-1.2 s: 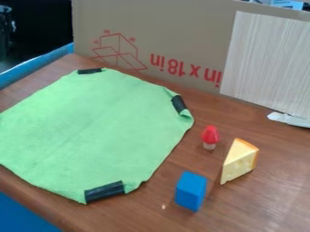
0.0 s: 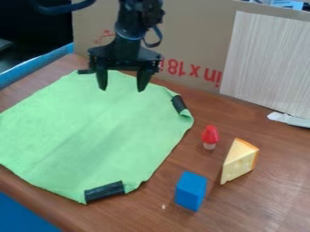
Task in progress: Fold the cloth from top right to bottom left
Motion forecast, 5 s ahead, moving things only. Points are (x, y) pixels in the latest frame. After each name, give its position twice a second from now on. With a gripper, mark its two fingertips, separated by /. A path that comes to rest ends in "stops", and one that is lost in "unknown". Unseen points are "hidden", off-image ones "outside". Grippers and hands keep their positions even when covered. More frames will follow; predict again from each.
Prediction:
green cloth: (90, 132) (90, 132) (90, 132) (90, 132) (90, 132) (89, 132) (85, 132) (79, 132) (69, 131) (59, 129) (49, 128)
black robot gripper: (103, 90)/(140, 92) (134, 93)/(168, 95) (155, 97)/(185, 99) (160, 102)/(186, 104) (165, 107)/(186, 109) (168, 112)/(172, 113) (149, 97)/(154, 97) (123, 82)/(129, 82) (81, 86)/(87, 86) (39, 89)/(46, 89) (9, 92)/(15, 92)

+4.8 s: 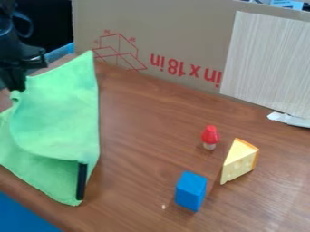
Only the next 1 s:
green cloth: (52, 128) (43, 126) (41, 133)
black robot gripper: (14, 92)/(21, 91) (2, 94)/(6, 93) (0, 94)/(1, 92)

